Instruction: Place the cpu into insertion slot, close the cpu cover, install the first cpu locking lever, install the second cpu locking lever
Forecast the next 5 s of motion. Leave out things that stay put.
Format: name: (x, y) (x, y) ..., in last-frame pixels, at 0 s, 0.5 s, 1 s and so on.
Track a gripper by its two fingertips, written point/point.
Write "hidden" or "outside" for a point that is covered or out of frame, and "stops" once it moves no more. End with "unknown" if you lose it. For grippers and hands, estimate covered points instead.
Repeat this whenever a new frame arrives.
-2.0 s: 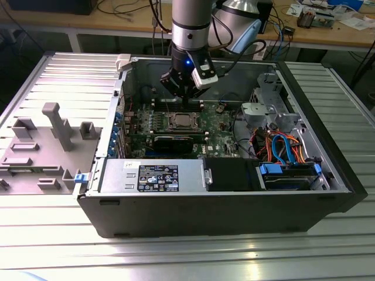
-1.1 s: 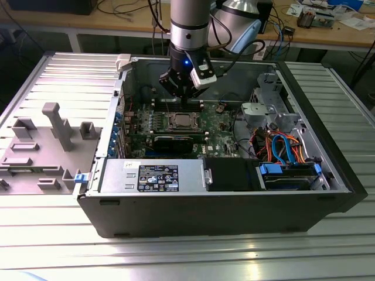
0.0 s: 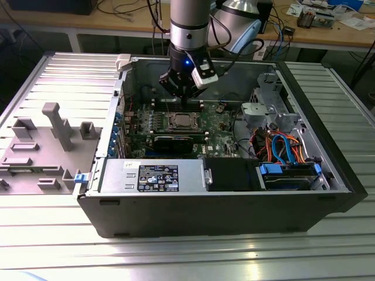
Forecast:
gripper: (184, 107)/(183, 107) (184, 107)/(183, 107) (184, 106)/(183, 106) (184, 106)/(183, 106) (184, 106)/(183, 106) (184, 106)/(183, 106) (184, 106)/(183, 106) (180, 106)/(180, 106) (172, 106)/(172, 106) (166, 106)/(166, 106) (163, 105)/(163, 105)

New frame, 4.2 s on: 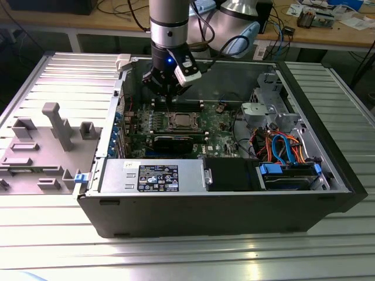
gripper: (169, 106)/(169, 106) (164, 106)/(164, 106) (162, 105)/(161, 105) (161, 104)/(160, 104) (160, 102)/(160, 102) (160, 100)/(160, 100) (161, 99)/(160, 99) (162, 99)/(162, 99) stops

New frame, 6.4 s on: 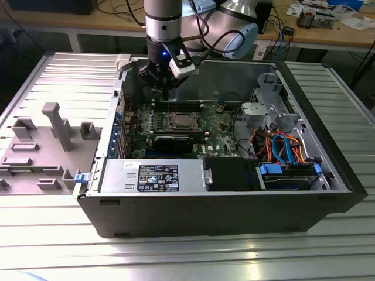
metal CPU locking lever: (169, 105) (169, 105) (169, 105) (169, 105) (172, 106) (175, 106) (178, 107) stops

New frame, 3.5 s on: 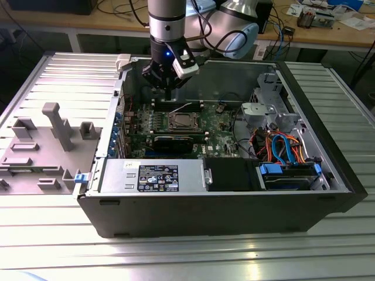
gripper: (168, 99)/(168, 99) (168, 99)/(168, 99) (168, 99)/(168, 99) (170, 99)/(169, 99) (173, 100)/(172, 100) (175, 102)/(175, 102) (177, 103)/(177, 103) (179, 103)/(178, 103) (180, 104)/(180, 104) stops

